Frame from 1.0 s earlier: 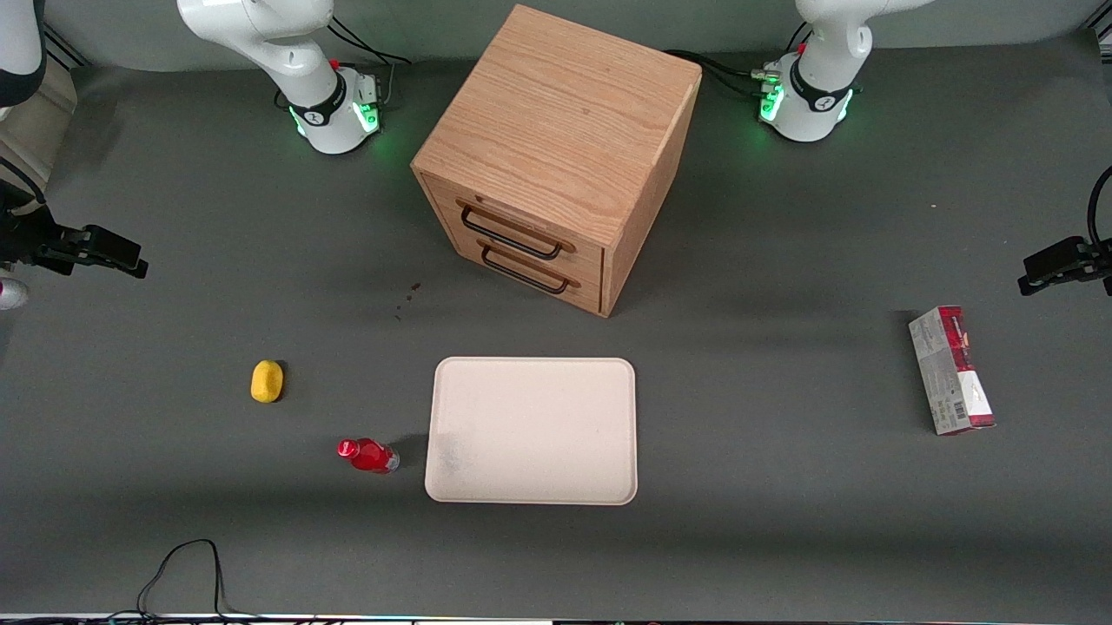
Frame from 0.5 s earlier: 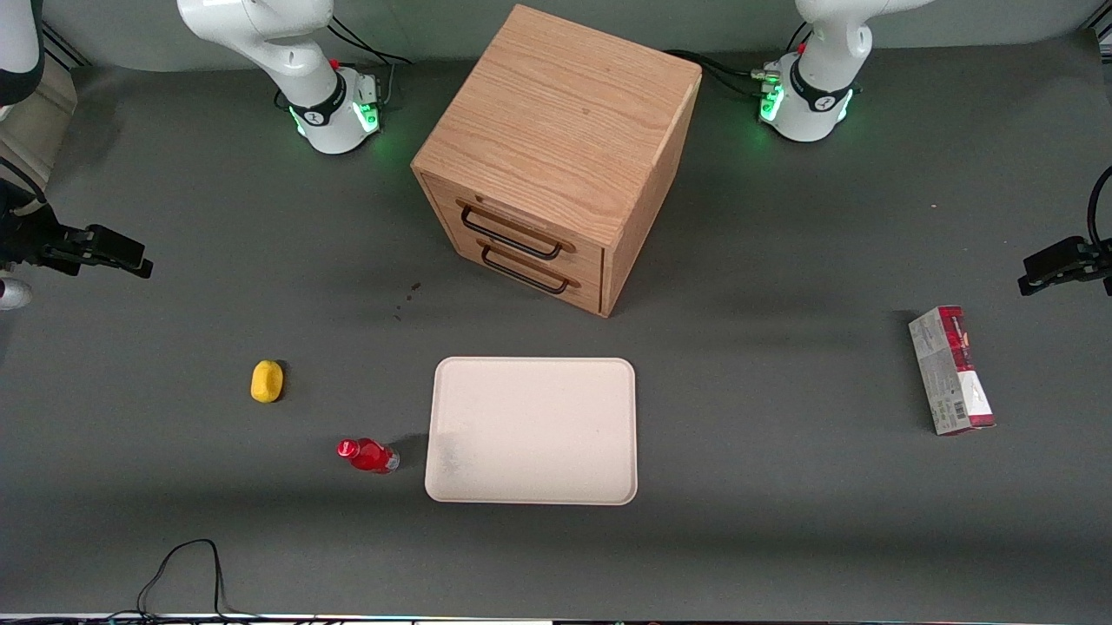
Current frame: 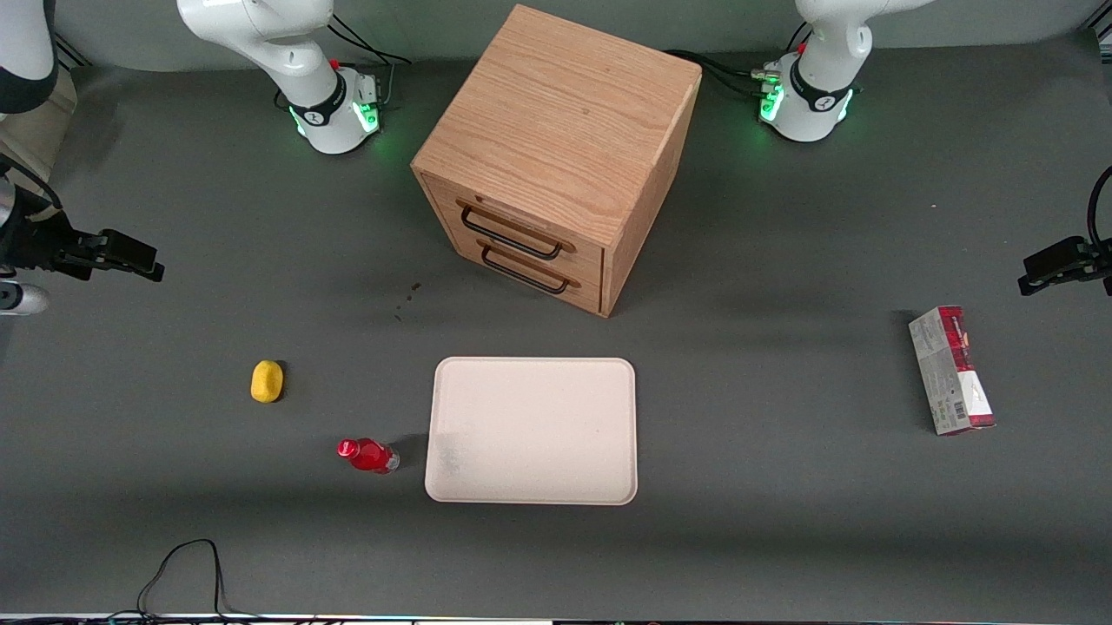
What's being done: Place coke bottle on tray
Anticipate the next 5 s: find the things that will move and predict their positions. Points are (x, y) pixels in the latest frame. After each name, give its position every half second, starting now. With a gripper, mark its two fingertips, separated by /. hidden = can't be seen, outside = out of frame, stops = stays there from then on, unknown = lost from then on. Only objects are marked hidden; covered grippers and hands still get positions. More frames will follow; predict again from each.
red coke bottle: (370, 455) (370, 455) (370, 455) (370, 455) (370, 455) (370, 455) (370, 455) (371, 454) (358, 442) (317, 386) (353, 352)
gripper: (94, 274)/(160, 275) (162, 325)/(228, 323) (215, 396)/(282, 393) (271, 432)/(334, 426) (306, 460)/(363, 455) (323, 457)/(377, 452) (329, 456)/(376, 452) (346, 456)/(364, 455) (332, 445)/(350, 444) (262, 373)/(284, 371) (252, 324)/(275, 320)

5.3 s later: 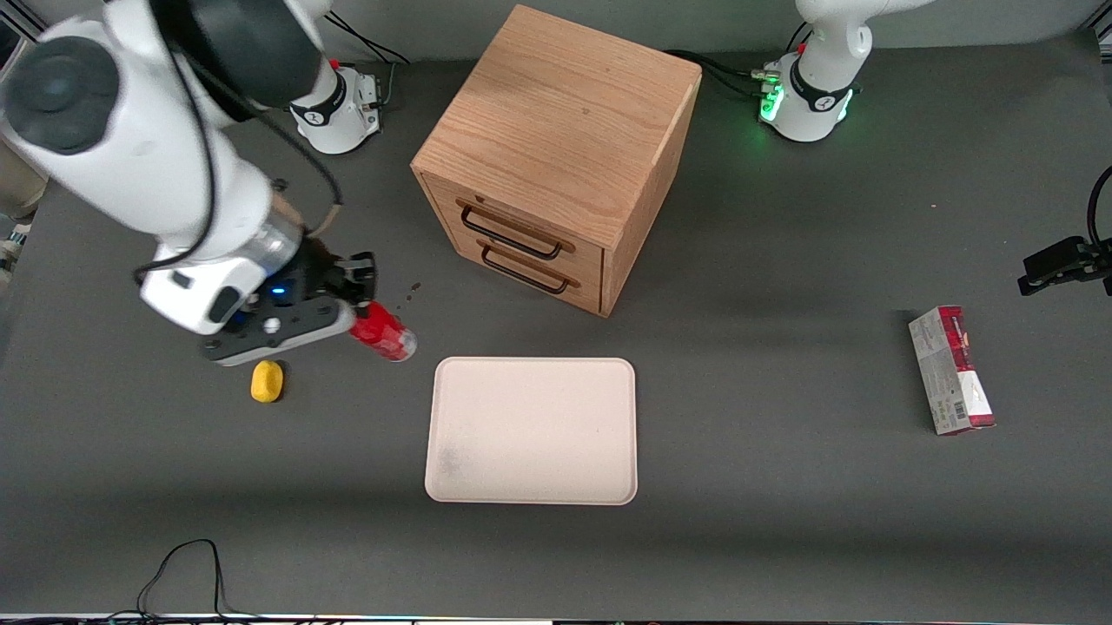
red coke bottle: (377, 328) (407, 369) (443, 424) (453, 440) stops
gripper: (340, 319)/(363, 311) (382, 362)/(404, 355) (426, 429)/(445, 424) (436, 450)/(454, 444) (437, 453)/(459, 446) (395, 430)/(454, 415) (309, 327)/(378, 314) (200, 286)/(271, 283) (148, 280)/(213, 283) (93, 272)/(158, 277) (64, 259)/(131, 266)

